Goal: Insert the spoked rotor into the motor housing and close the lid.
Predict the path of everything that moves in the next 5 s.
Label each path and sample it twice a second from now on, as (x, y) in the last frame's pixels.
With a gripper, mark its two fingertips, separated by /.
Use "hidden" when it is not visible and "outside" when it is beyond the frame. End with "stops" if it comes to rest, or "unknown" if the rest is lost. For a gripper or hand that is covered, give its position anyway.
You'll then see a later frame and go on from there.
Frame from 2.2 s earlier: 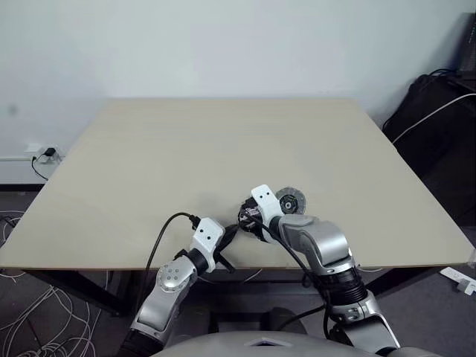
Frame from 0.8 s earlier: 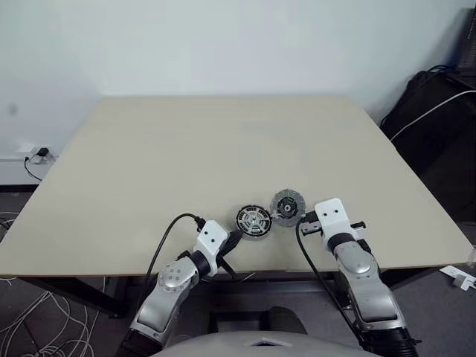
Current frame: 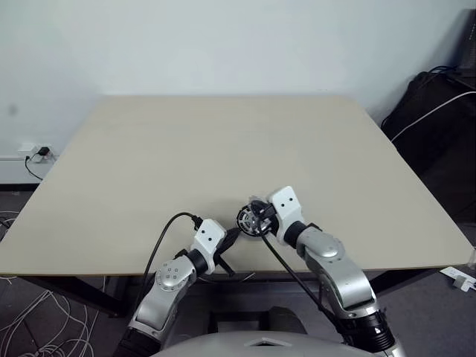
gray round motor lid: (263, 210) (256, 217) stops
left gripper: (239, 228)/(241, 229) (237, 228)/(240, 229) (237, 228)/(239, 230) (236, 228)/(238, 230) (235, 228)/(237, 230) (235, 229)/(238, 230) (236, 229)/(238, 231) (236, 228)/(239, 230) (237, 227)/(239, 229) (216, 213)/(219, 214) (212, 209)/(215, 210)
right gripper: (251, 216)/(260, 205) (245, 223)/(258, 208) (244, 224)/(260, 205) (245, 225)/(260, 206) (245, 226)/(259, 208) (245, 224)/(260, 207) stops

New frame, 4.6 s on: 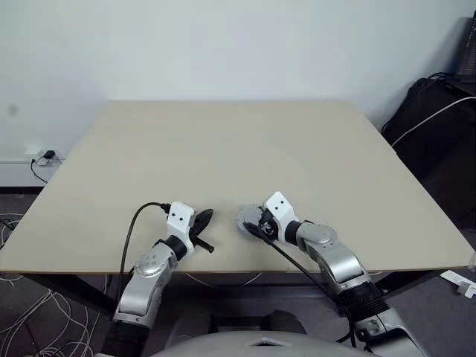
left gripper: (210, 209)/(213, 210) (213, 210)/(216, 210) (225, 209)/(228, 210) (244, 208)/(246, 210) (251, 209)/(253, 211) (254, 210)/(257, 212) stops
right gripper: (243, 222)/(259, 207) (243, 222)/(260, 207) (242, 222)/(260, 208) (242, 222)/(260, 208) (245, 224)/(264, 209) (254, 242)/(276, 223) (272, 221)/(297, 222) (260, 219)/(265, 225) (251, 222)/(257, 231) (255, 219)/(258, 228) (259, 222)/(262, 230)

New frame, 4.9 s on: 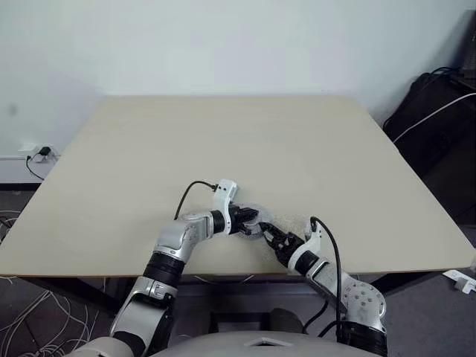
gray round motor lid: (254, 219) (252, 220) (250, 220) (249, 220) (248, 220) (248, 220) (248, 218) (245, 217) stops
gray round motor housing: (254, 222) (252, 223) (250, 223) (249, 223) (248, 223) (248, 223) (248, 222) (245, 220) stops
left gripper: (257, 210)/(259, 213) (253, 211)/(255, 213) (249, 211)/(251, 214) (247, 211)/(249, 214) (245, 210)/(247, 213) (245, 210)/(246, 213) (243, 210)/(244, 212) (240, 209)/(241, 211) stops
right gripper: (260, 222)/(263, 231) (257, 219)/(261, 229) (254, 216)/(258, 227) (250, 216)/(256, 230) (248, 216)/(255, 234) (249, 218)/(253, 229) (250, 216)/(255, 226) (252, 220)/(257, 230) (253, 220)/(257, 230) (251, 215)/(256, 226) (247, 212)/(254, 228)

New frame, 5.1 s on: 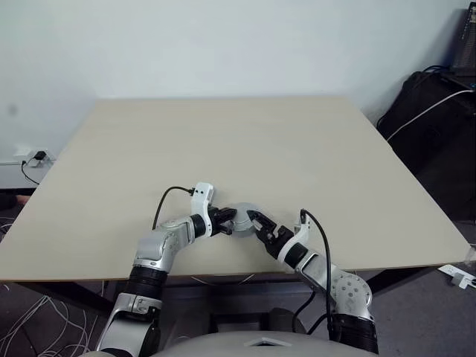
gray round motor lid: (242, 216) (241, 216) (240, 216) (238, 216) (244, 205) (239, 197) (230, 202) (227, 207) (225, 208) (203, 194) (188, 175)
gray round motor housing: (242, 220) (241, 220) (240, 220) (238, 220) (244, 209) (239, 202) (230, 207) (227, 212) (225, 212) (203, 198) (188, 179)
left gripper: (236, 209)/(237, 211) (235, 209)/(237, 211) (234, 208)/(236, 211) (232, 204)/(234, 206) (200, 214)/(202, 216) (215, 207)/(216, 213) (226, 201)/(225, 215) (227, 202)/(225, 220) (225, 204)/(223, 221) (203, 191)/(202, 206) (189, 171)/(188, 183)
right gripper: (246, 211)/(254, 228) (245, 212)/(252, 228) (247, 220)/(252, 231) (246, 220)/(250, 231) (253, 211)/(256, 220) (250, 204)/(252, 214) (242, 208)/(245, 219) (239, 213)/(242, 224) (238, 210)/(243, 223) (251, 212)/(269, 213) (264, 224)/(291, 215)

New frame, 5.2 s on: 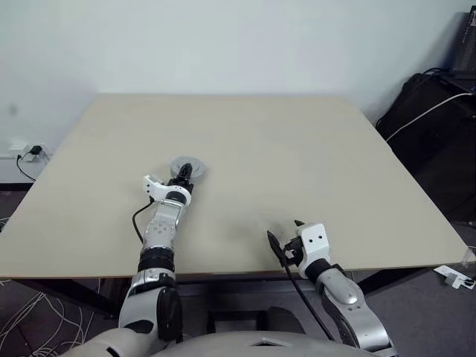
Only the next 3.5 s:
gray round motor lid: (187, 168) (187, 177) (186, 179) stops
gray round motor housing: (187, 172) (187, 181) (186, 183) (185, 186) stops
left gripper: (189, 164)/(188, 175) (189, 170)/(188, 183) (180, 179)/(188, 194) (167, 196)/(189, 204) (158, 209)/(190, 211) stops
right gripper: (267, 231)/(295, 220) (269, 235)/(296, 225) (277, 233)/(306, 225) (288, 230)/(319, 225) (297, 227)/(330, 225) (297, 225)/(331, 224) stops

